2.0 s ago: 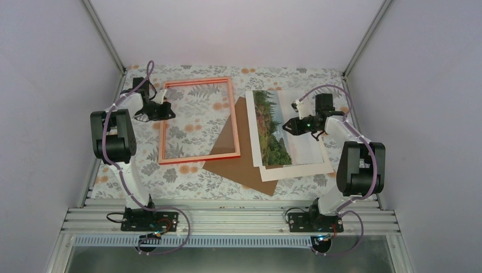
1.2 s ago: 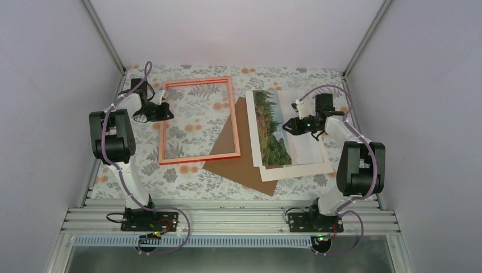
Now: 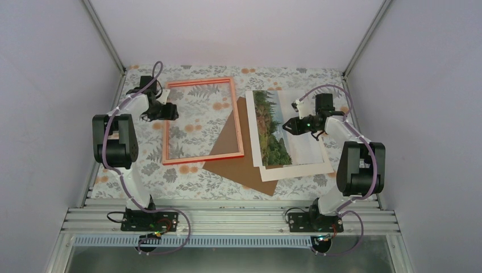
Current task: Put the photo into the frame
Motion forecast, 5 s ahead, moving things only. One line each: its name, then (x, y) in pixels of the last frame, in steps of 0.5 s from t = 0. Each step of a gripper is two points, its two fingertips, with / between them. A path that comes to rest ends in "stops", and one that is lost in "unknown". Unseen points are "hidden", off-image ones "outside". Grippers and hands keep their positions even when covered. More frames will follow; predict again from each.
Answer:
robot's left gripper: (165, 116)/(178, 117) (157, 113)/(171, 115) (154, 127)/(167, 129) (152, 129)/(165, 131) (156, 107)/(172, 113) (226, 124)/(228, 145) (267, 159)/(263, 178) (286, 176)/(282, 193) (289, 166)/(287, 178) (286, 167)/(286, 168) (286, 163)/(285, 163)
robot's right gripper: (283, 127)/(287, 125) (283, 126)/(287, 125) (283, 127)/(288, 125) (283, 127)/(288, 125) (283, 127)/(289, 125) (298, 133)/(305, 131) (322, 148)/(329, 149) (322, 160)/(329, 160) (323, 161)/(329, 161) (322, 162)/(328, 161) (326, 134)/(339, 130)

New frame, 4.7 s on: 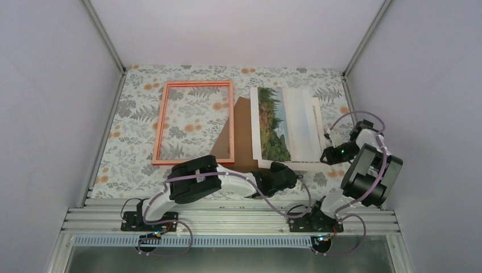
landscape photo: (284, 123) (289, 123) (286, 127) (279, 120) (273, 104) (282, 109) (288, 111) (290, 107) (283, 106) (276, 118) (272, 147)
cream mat border: (290, 133) (299, 134) (295, 124) (288, 99) (282, 69) (292, 70) (296, 67) (293, 62) (290, 55) (275, 43) (236, 46)
robot's left gripper: (286, 167)/(286, 167) (287, 158)/(287, 158) (274, 123)/(274, 123) (255, 89)/(255, 90) (245, 37)/(245, 37) (271, 56)/(271, 56) (269, 55)/(269, 55) (260, 56)/(260, 56) (260, 54)/(260, 54) (246, 46)/(246, 46) (217, 29)/(217, 30)
robot's right gripper: (321, 160)/(328, 158) (330, 114)/(345, 108) (341, 84)/(360, 75) (340, 83)/(359, 73) (330, 100)/(348, 89) (322, 114)/(338, 107) (316, 114)/(329, 118) (321, 108)/(334, 114) (314, 103)/(317, 105) (294, 109)/(294, 109) (304, 116)/(304, 116)

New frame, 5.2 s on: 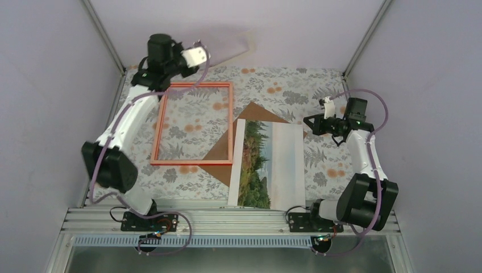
cream mat border: (211, 57) (198, 101) (193, 109) (196, 115) (196, 118) stops
robot's left gripper: (199, 52)/(199, 52) (183, 120)/(183, 120) (178, 136)/(178, 136) (181, 138)/(181, 138) (181, 136)/(180, 147) (179, 137)/(176, 160) (152, 80)/(169, 96) (149, 72)/(168, 80) (149, 83)/(168, 90) (149, 84)/(167, 91) (147, 78)/(166, 86)
robot's right gripper: (304, 119)/(305, 119) (305, 118)/(306, 118) (305, 120)/(305, 120) (305, 120)/(305, 120) (305, 121)/(305, 120) (305, 121)/(305, 120) (306, 119)/(307, 119) (309, 118)/(310, 118) (311, 121)/(311, 121) (310, 120)/(320, 119) (307, 118)/(326, 114)

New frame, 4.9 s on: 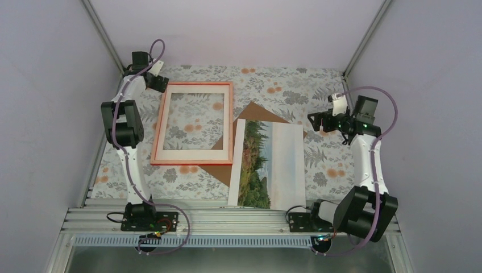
landscape photo: (268, 164) (268, 164) (268, 164) (268, 164) (268, 164) (268, 164) (269, 162) (269, 160) (278, 148) (282, 142) (283, 142)
robot's left gripper: (146, 77)/(165, 85) (150, 84)/(169, 91) (168, 71)/(184, 86) (224, 143)/(223, 163) (237, 154)/(235, 167) (239, 152)/(237, 164) (240, 150)/(238, 163) (241, 149)/(239, 162) (236, 132)/(236, 152) (236, 84)/(242, 107) (252, 100)/(252, 117)
robot's right gripper: (308, 116)/(329, 111) (303, 128)/(320, 126) (305, 139)/(314, 142) (300, 144)/(306, 147) (297, 147)/(301, 151) (296, 151)/(297, 153) (298, 149)/(299, 150) (287, 150)/(290, 152) (292, 133)/(293, 133) (296, 115)/(296, 115) (294, 118)/(294, 118)

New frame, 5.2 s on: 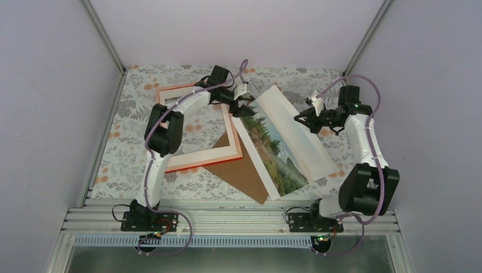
landscape photo: (283, 142) (282, 137) (221, 52) (202, 67) (193, 95) (191, 103) (194, 108) (194, 111) (195, 115) (196, 123) (196, 123)
robot's left gripper: (255, 101)/(255, 114) (252, 107)/(252, 107) (195, 41)/(196, 41) (166, 47)/(166, 47) (188, 120)/(188, 120) (191, 134)/(191, 134) (193, 138)/(193, 139) (193, 140)/(194, 140) (192, 132)/(196, 148) (191, 127)/(198, 149) (226, 122)/(229, 145)
robot's right gripper: (295, 118)/(295, 117) (302, 114)/(302, 114) (303, 98)/(321, 89) (303, 95)/(320, 89) (302, 97)/(319, 91) (301, 101)/(317, 95) (300, 103)/(316, 98) (299, 105)/(315, 99) (299, 105)/(315, 100) (299, 106)/(315, 100) (298, 113)/(314, 109)

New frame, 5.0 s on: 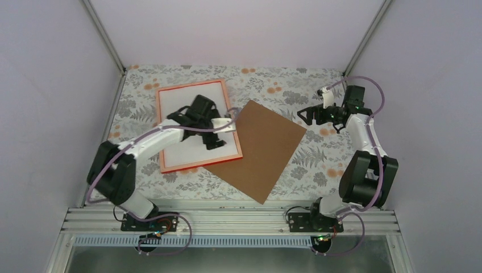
orange picture frame: (196, 123) (196, 123) (198, 119) (203, 113) (214, 109) (219, 109) (221, 111) (226, 116) stops
landscape photo: (196, 123) (196, 123) (198, 119) (203, 113) (214, 109) (219, 109) (221, 111) (226, 116) stops
brown backing board: (255, 149) (255, 149) (256, 146) (256, 142) (260, 138) (262, 136) (265, 137) (271, 138) stops
robot's left gripper: (221, 121)/(225, 143) (251, 131)/(252, 153) (241, 135)/(243, 156) (217, 134)/(220, 155) (214, 126)/(218, 147) (206, 89)/(220, 106) (177, 82)/(193, 89) (180, 110)/(192, 115) (180, 124)/(191, 128) (184, 111)/(194, 113) (191, 106)/(198, 109)
robot's right gripper: (298, 113)/(314, 108) (287, 128)/(299, 126) (280, 136)/(289, 135) (280, 131)/(288, 131) (284, 122)/(293, 119) (273, 130)/(281, 126) (262, 130)/(268, 127) (267, 132)/(273, 129) (276, 130)/(280, 128) stops

